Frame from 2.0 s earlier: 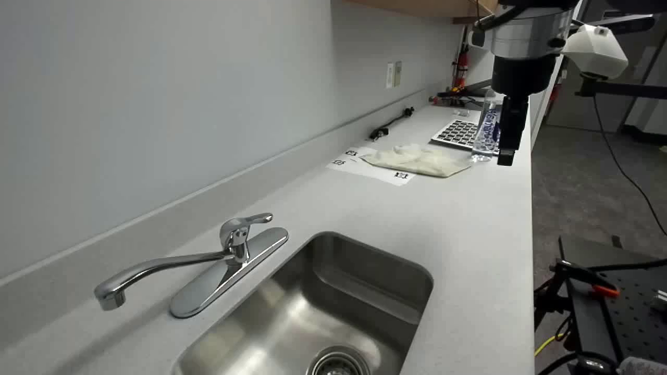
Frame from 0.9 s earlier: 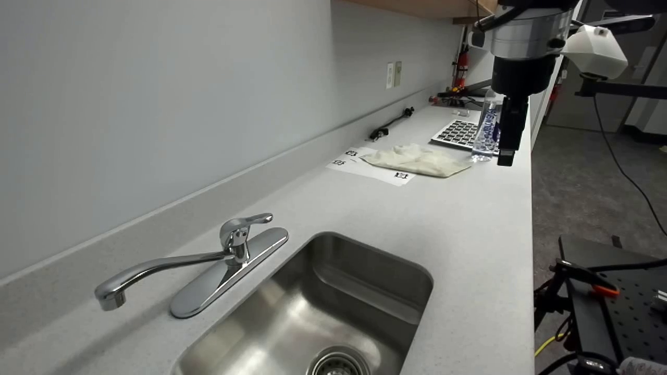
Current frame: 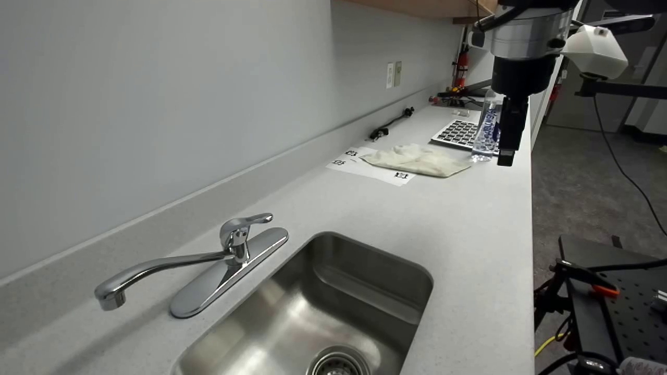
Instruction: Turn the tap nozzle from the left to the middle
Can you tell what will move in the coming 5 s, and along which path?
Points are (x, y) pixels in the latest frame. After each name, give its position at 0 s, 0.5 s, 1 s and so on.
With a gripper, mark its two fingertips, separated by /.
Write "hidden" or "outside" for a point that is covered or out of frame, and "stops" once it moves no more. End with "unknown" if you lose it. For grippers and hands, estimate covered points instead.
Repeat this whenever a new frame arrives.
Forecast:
gripper: (508, 138)/(505, 163) (503, 139)/(499, 163) (490, 146)/(484, 166) (488, 153)/(483, 170) (488, 153)/(483, 170) (473, 148)/(470, 165) (402, 148)/(396, 168) (347, 158)/(329, 180) (341, 160)/(322, 182) (298, 166)/(263, 185) (246, 178)/(187, 193)

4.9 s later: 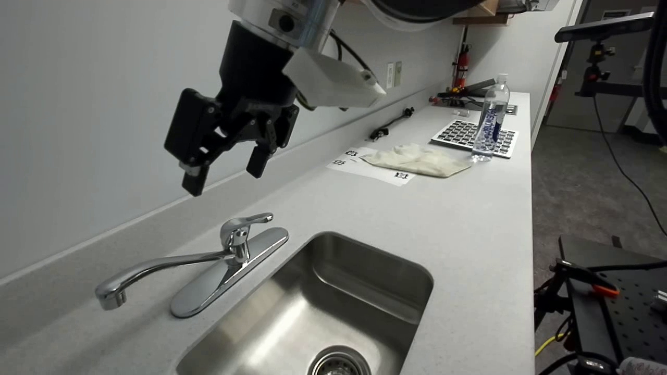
chrome tap nozzle: (158, 268) (158, 268) (158, 268) (158, 268) (158, 268) (159, 268) (159, 268) (160, 269) (166, 270) (181, 273) (203, 273)
gripper: (252, 174)/(195, 190) (226, 194)/(155, 208) (226, 198)/(155, 213) (206, 222)/(122, 229) (190, 248)/(103, 251) (193, 252)/(114, 254) (193, 269)/(112, 274) (192, 275)/(111, 281) (202, 277)/(120, 284) (226, 279)/(147, 288) (258, 272)/(184, 281)

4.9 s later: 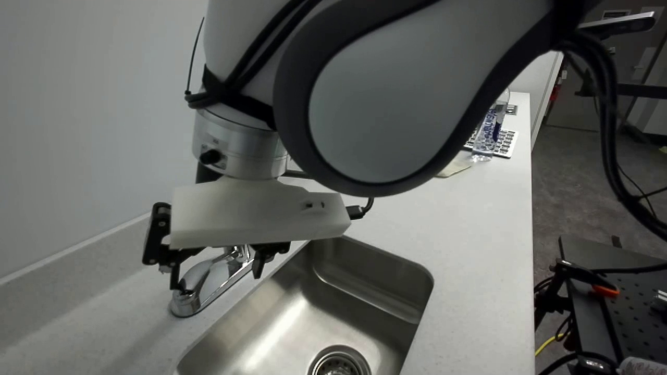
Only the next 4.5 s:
chrome tap nozzle: (199, 274) (229, 270) (254, 262) (273, 251) (282, 244) stops
gripper: (253, 274)/(179, 283) (284, 262)/(217, 269) (310, 256)/(248, 262) (332, 247)/(274, 252) (346, 237)/(291, 241) (345, 226)/(289, 229) (341, 179)/(283, 182) (345, 125)/(287, 120) (350, 113)/(291, 103) (351, 117)/(292, 108)

